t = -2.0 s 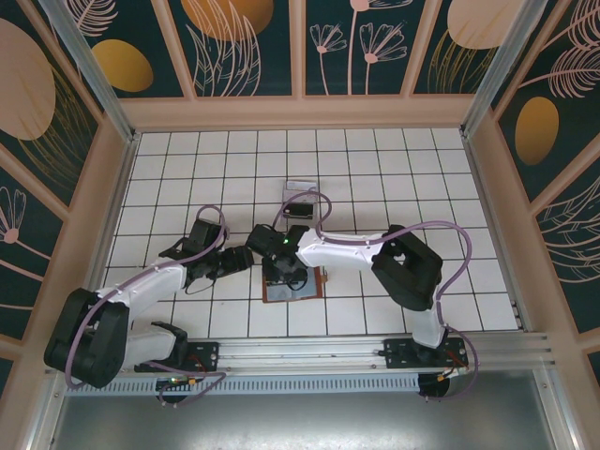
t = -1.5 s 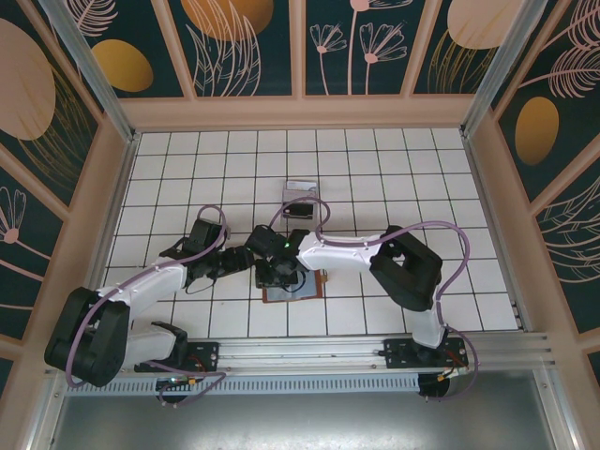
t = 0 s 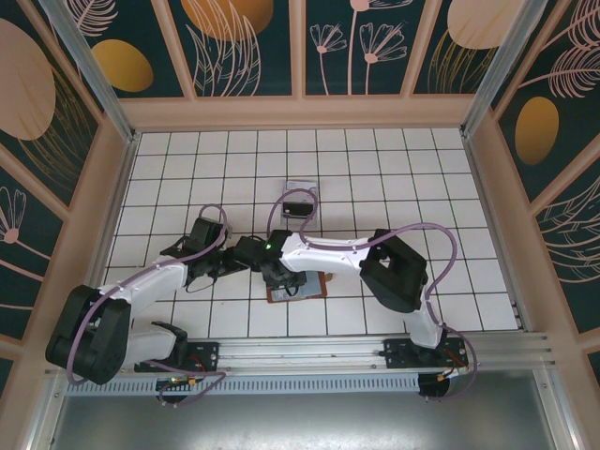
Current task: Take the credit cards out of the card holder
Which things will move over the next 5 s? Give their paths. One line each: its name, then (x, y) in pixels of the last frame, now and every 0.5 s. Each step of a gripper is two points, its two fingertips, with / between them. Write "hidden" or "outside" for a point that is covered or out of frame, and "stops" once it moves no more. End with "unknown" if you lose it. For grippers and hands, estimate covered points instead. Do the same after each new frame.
robot's left gripper: (232, 259)/(252, 253) (233, 259)/(252, 253) (243, 264)/(261, 260) (256, 268)/(272, 265) (260, 268)/(272, 265) (269, 274)/(275, 272) (276, 277)/(279, 276) stops
robot's right gripper: (279, 290)/(291, 289) (286, 289)/(300, 286) (297, 290)/(311, 288) (307, 294)/(321, 293) (305, 288)/(318, 287) (292, 279)/(297, 280) (283, 283)/(286, 284) (285, 287)/(289, 288) stops

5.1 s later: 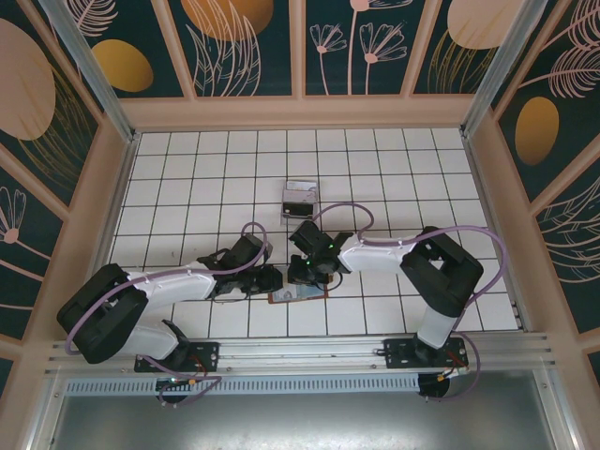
robot's right gripper: (288, 287)/(293, 288) (291, 287)/(294, 287) (291, 285)/(296, 286) (282, 284)/(288, 286) (277, 285)/(284, 287) (274, 286)/(282, 288) (278, 285)/(288, 286) (283, 286)/(290, 288) (284, 285)/(291, 287) (287, 286)/(292, 288) (289, 286)/(293, 288)

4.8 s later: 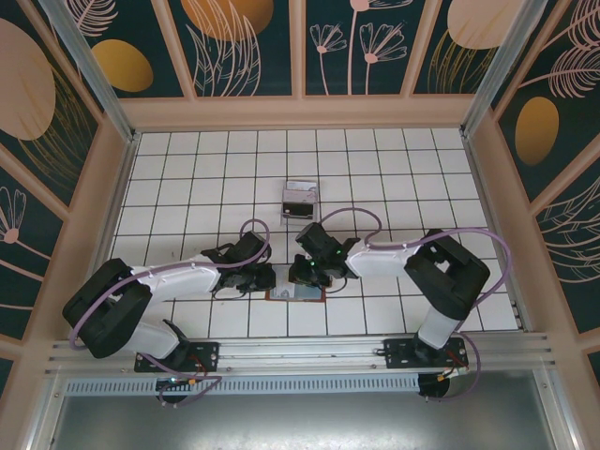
pale patterned credit card: (284, 282) (287, 281) (287, 281) (288, 281) (288, 281) (289, 281) (293, 281) (293, 283) (292, 283) (293, 283) (299, 282)
robot's left gripper: (270, 278)/(274, 277) (272, 276)/(276, 276) (273, 276)/(277, 276) (274, 276)/(277, 276) (274, 277)/(278, 277) (274, 277)/(278, 276) (277, 276)/(280, 276) (276, 275)/(288, 274) stops
robot's right gripper: (288, 287)/(291, 288) (291, 286)/(295, 288) (295, 287)/(297, 288) (292, 287)/(295, 288) (291, 287)/(293, 288) (293, 288)/(294, 288) (300, 287)/(300, 287) (300, 289)/(301, 289) (297, 288)/(297, 288) (298, 288)/(299, 288) (304, 286)/(304, 286)

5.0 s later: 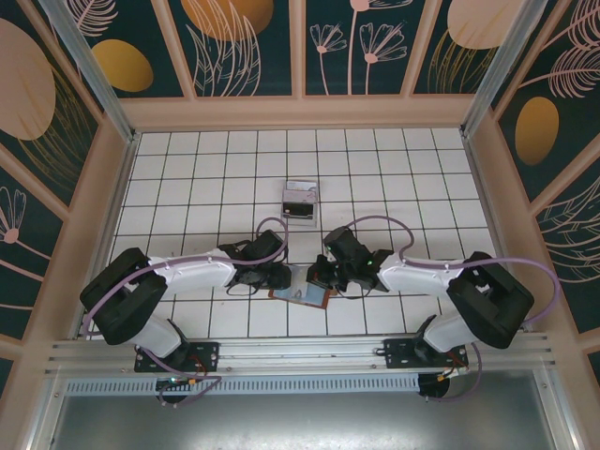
brown card holder with blue sleeves: (300, 285) (300, 286) (294, 288) (288, 288) stops
pale patterned credit card: (299, 282) (316, 277) (318, 247) (316, 219) (308, 188) (303, 176) (299, 176) (299, 184) (299, 188) (300, 194) (300, 194)
robot's left gripper: (274, 276)/(286, 276) (275, 276)/(287, 276) (269, 280)/(282, 279) (260, 275)/(275, 274) stops
robot's right gripper: (304, 286)/(304, 286) (312, 280)/(312, 280) (314, 253)/(314, 253) (316, 231)/(316, 231) (309, 194)/(309, 193) (302, 183)/(302, 183) (298, 180)/(298, 179) (298, 188)/(298, 186) (297, 186)/(298, 179) (294, 195)/(297, 178) (294, 193)/(297, 173)

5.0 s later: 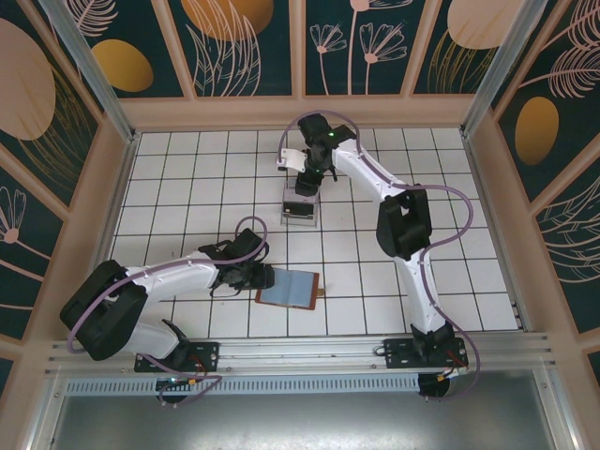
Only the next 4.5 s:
robot's left gripper: (255, 275)/(271, 274) (255, 275)/(271, 274) (255, 275)/(271, 274) (255, 275)/(271, 274) (255, 275)/(271, 274) (255, 274)/(271, 273) (232, 247)/(264, 242) (190, 217)/(223, 210) (160, 217)/(193, 208) (151, 207)/(184, 197)
robot's right gripper: (294, 193)/(297, 173) (294, 192)/(298, 173) (294, 194)/(298, 176) (294, 190)/(298, 172) (294, 180)/(299, 162) (294, 178)/(299, 159) (313, 186)/(329, 159) (359, 211)/(387, 196) (387, 208)/(418, 205) (395, 205)/(425, 206)

